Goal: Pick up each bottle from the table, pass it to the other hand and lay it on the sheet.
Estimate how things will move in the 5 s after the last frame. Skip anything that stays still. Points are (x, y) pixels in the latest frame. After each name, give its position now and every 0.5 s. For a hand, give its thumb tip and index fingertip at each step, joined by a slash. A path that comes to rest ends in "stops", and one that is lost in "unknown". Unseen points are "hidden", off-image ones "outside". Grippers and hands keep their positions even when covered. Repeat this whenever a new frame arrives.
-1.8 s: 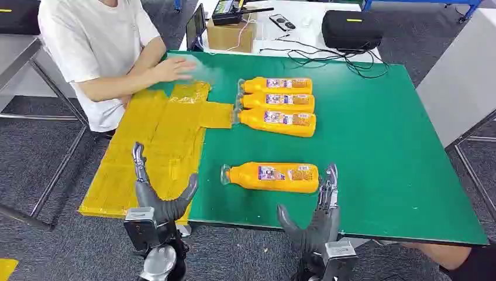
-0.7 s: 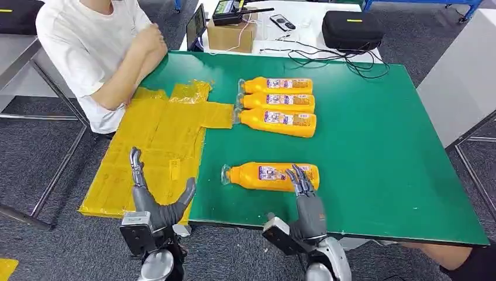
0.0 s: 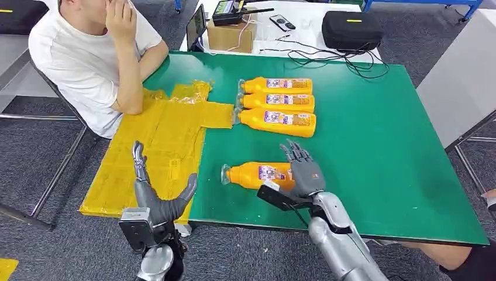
orange detergent bottle: (272, 176) (273, 168) (274, 168) (274, 168) (276, 166) (273, 157) (293, 144) (206, 183) (193, 179) (188, 176) (191, 163)
left robot hand: (195, 175)/(139, 142) (192, 175)/(137, 143) (181, 177)/(125, 145) (179, 174)/(121, 144) (180, 172)/(123, 142) (193, 182)/(147, 147) (218, 200)/(181, 155) (236, 206)/(203, 158) (225, 195)/(200, 153) (219, 189)/(193, 154) (207, 180)/(184, 145)
right robot hand: (275, 190)/(281, 145) (276, 188)/(271, 152) (283, 186)/(281, 151) (288, 184)/(285, 152) (292, 182)/(289, 154) (281, 181)/(292, 152) (283, 176)/(313, 149) (232, 220)/(223, 169) (222, 219)/(212, 163) (217, 223)/(210, 165) (217, 226)/(219, 170)
human hand (white-shirted person) on the left: (109, 4)/(116, 0) (105, 23)/(102, 17) (131, 22)/(139, 22) (125, 16)/(132, 15) (114, 19)/(108, 9) (108, 22)/(92, 8) (105, 21)/(87, 8) (104, 23)/(88, 14) (106, 21)/(89, 11) (117, 14)/(114, 4) (191, 69)/(208, 59)

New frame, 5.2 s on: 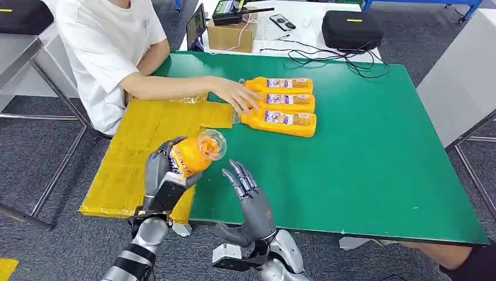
orange detergent bottle: (192, 155) (177, 157) (177, 160) (185, 161) (174, 143) (162, 125) (159, 112) (161, 102) (162, 99) stops
orange detergent bottle: (277, 122) (284, 127) (285, 180) (285, 185) (285, 185) (285, 185) (284, 184) (283, 182) (282, 179) (281, 175) (283, 164)
left robot hand: (200, 174)/(181, 138) (186, 172)/(178, 139) (184, 174)/(182, 144) (206, 182)/(206, 139) (202, 158)/(187, 122) (198, 135)/(167, 106) (182, 131)/(142, 104) (159, 139)/(113, 113) (153, 143)/(104, 117) (158, 144)/(110, 117) (163, 150)/(119, 122)
right robot hand: (218, 226)/(224, 171) (214, 231)/(215, 179) (216, 227)/(218, 178) (221, 226)/(222, 177) (224, 228)/(225, 179) (227, 231)/(228, 180) (248, 222)/(250, 174) (282, 205)/(286, 162) (298, 196)/(301, 158) (303, 191)/(302, 159) (303, 184)/(305, 157)
human hand (white-shirted person) on the left: (236, 109)/(260, 98) (257, 124)/(281, 120) (255, 172)/(284, 168) (203, 45)/(210, 40) (172, 70)/(177, 73) (142, 95)/(144, 106) (113, 80)/(122, 92) (85, 40)/(109, 47) (78, 26)/(106, 33) (86, 32)/(110, 38) (90, 34)/(113, 42)

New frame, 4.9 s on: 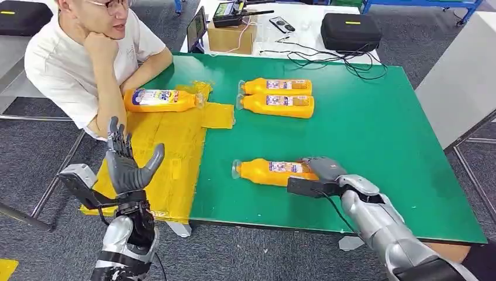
orange detergent bottle: (281, 172) (293, 130) (266, 132) (184, 179) (187, 173) (191, 166) (177, 164) (170, 163) (175, 163) (178, 166) (174, 163)
orange detergent bottle: (277, 104) (277, 104) (277, 104) (277, 104) (277, 104) (277, 104) (277, 104) (280, 123) (285, 170) (283, 185) (281, 188)
left robot hand: (161, 145)/(115, 118) (172, 169)/(136, 140) (226, 211)/(195, 151) (220, 202)/(195, 140) (220, 197)/(194, 147) (221, 189)/(186, 151) (189, 185)/(173, 150) (171, 182)/(169, 146) (178, 181)/(179, 139) (190, 189)/(192, 142) (184, 182)/(179, 134)
right robot hand: (307, 188)/(303, 160) (285, 168)/(312, 144) (263, 176)/(290, 144) (226, 213)/(207, 167) (218, 216)/(207, 163) (213, 212)/(219, 159) (242, 207)/(244, 150) (264, 203)/(262, 143) (271, 199)/(269, 140) (267, 199)/(264, 144) (258, 211)/(259, 159)
human hand (white-shirted person) on the left: (91, 36)/(112, 43) (84, 28)/(115, 40) (81, 28)/(113, 40) (79, 25)/(115, 38) (86, 22)/(118, 40) (139, 47)/(155, 59) (214, 81)/(233, 80) (257, 119)/(279, 111) (257, 165)/(276, 158) (230, 132)/(246, 131) (177, 111)/(186, 118)

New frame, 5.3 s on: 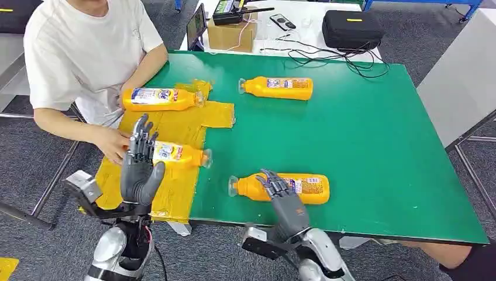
orange detergent bottle: (165, 154) (155, 120) stops
orange detergent bottle: (281, 188) (302, 186) (307, 185) (308, 182) (309, 176) (308, 170) (302, 169) (278, 160) (255, 153) (217, 170) (185, 183)
left robot hand: (161, 164)/(146, 115) (153, 173)/(113, 119) (153, 172)/(106, 118) (149, 175)/(102, 120) (150, 177)/(106, 122) (155, 169)/(114, 118) (160, 168)/(122, 118) (183, 187)/(147, 132) (214, 208)/(180, 143) (214, 206)/(185, 142) (212, 203)/(184, 146)
right robot hand: (253, 228)/(258, 177) (288, 214)/(298, 173) (292, 202)/(302, 164) (302, 196)/(308, 159) (324, 190)/(327, 155) (327, 187)/(325, 158) (322, 187)/(320, 160) (291, 189)/(299, 158) (260, 188)/(277, 153) (239, 203)/(235, 159) (218, 216)/(200, 164)
human hand (white-shirted person) on the left: (130, 135)/(133, 145) (120, 102)/(129, 107) (118, 82)/(125, 86) (126, 77)/(132, 80) (127, 92)/(134, 92) (129, 88)/(137, 88) (131, 70)/(138, 70) (124, 41)/(131, 44) (124, 37)/(131, 40) (126, 36)/(133, 39) (128, 35)/(135, 38)

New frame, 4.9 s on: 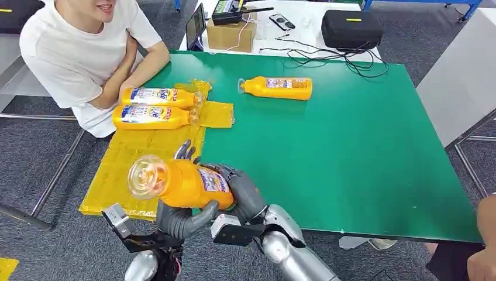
orange detergent bottle: (186, 184) (181, 183) (179, 180) (181, 174) (185, 174) (189, 175) (193, 171) (191, 171) (167, 160) (149, 142) (148, 137)
orange detergent bottle: (277, 88) (277, 88) (279, 89) (282, 105) (284, 142) (285, 179) stops
black and white handheld device: hidden hidden hidden (429, 241) (417, 239) (405, 237) (448, 243) (485, 242) (481, 140) (472, 143) (458, 147)
left robot hand: (215, 203)/(188, 141) (205, 201)/(170, 161) (198, 197)/(165, 162) (190, 192)/(176, 153) (193, 192)/(189, 156) (197, 193)/(201, 159) (201, 189)/(203, 154) (209, 186)/(205, 142) (202, 166)/(171, 110) (182, 162)/(131, 111) (174, 182)/(115, 138)
right robot hand: (222, 214)/(201, 165) (209, 229)/(201, 171) (230, 237)/(235, 179) (266, 228)/(274, 172) (260, 230)/(265, 174) (254, 232)/(256, 175) (260, 229)/(262, 174) (266, 229)/(271, 173) (253, 237)/(261, 179) (261, 230)/(272, 175) (295, 208)/(306, 164)
human hand (white-shirted person) on the left: (128, 35)/(135, 39) (151, 37)/(159, 42) (217, 61)/(230, 63) (247, 90)/(266, 83) (212, 88)/(226, 84) (177, 85)/(185, 85) (140, 133)/(136, 149) (157, 144)/(152, 165) (134, 142)/(132, 158) (109, 116)/(109, 127) (96, 90)/(99, 97)
human hand with red bracelet: outside outside outside (437, 235)/(412, 232) (426, 235)/(399, 233) (415, 235)/(387, 234) (457, 241)/(428, 238) (481, 238)/(463, 235) (481, 147)/(467, 133) (472, 151)/(456, 136) (457, 157)/(439, 142)

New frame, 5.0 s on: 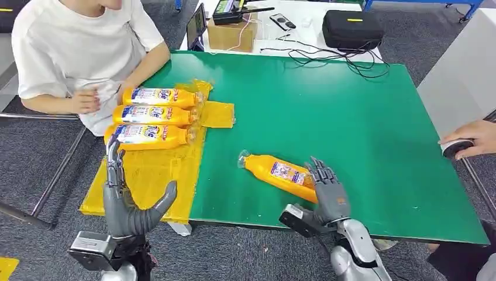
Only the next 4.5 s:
orange detergent bottle: (287, 177) (287, 174) (288, 165) (289, 157) (299, 153) (272, 161) (235, 170) (216, 181) (207, 192) (199, 203)
black and white handheld device: (458, 147) (447, 148) (446, 146) (445, 140) (479, 143) hidden hidden hidden hidden hidden
left robot hand: (174, 182)/(115, 138) (178, 178)/(120, 131) (188, 185)/(143, 137) (190, 188)/(151, 141) (192, 187)/(155, 141) (204, 196)/(169, 149) (218, 208)/(185, 158) (223, 214)/(194, 163) (220, 217)/(197, 165) (218, 220)/(201, 166)
right robot hand: (295, 208)/(306, 164) (299, 196)/(308, 154) (307, 186)/(311, 151) (308, 182)/(312, 153) (312, 186)/(321, 156) (282, 200)/(295, 164) (244, 216)/(260, 172) (229, 225)/(239, 178) (228, 229)/(227, 182) (227, 233)/(215, 186)
human hand (white-shirted person) on the left: (96, 90)/(99, 97) (119, 60)/(122, 64) (177, 30)/(182, 39) (187, 37)/(189, 45) (189, 37)/(190, 46) (189, 36)/(190, 45) (188, 35)/(190, 44) stops
human hand with red bracelet: (457, 157)/(439, 142) (446, 159)/(430, 144) (442, 156)/(433, 139) (440, 149)/(433, 134) (467, 156)/(463, 138) outside outside outside outside outside

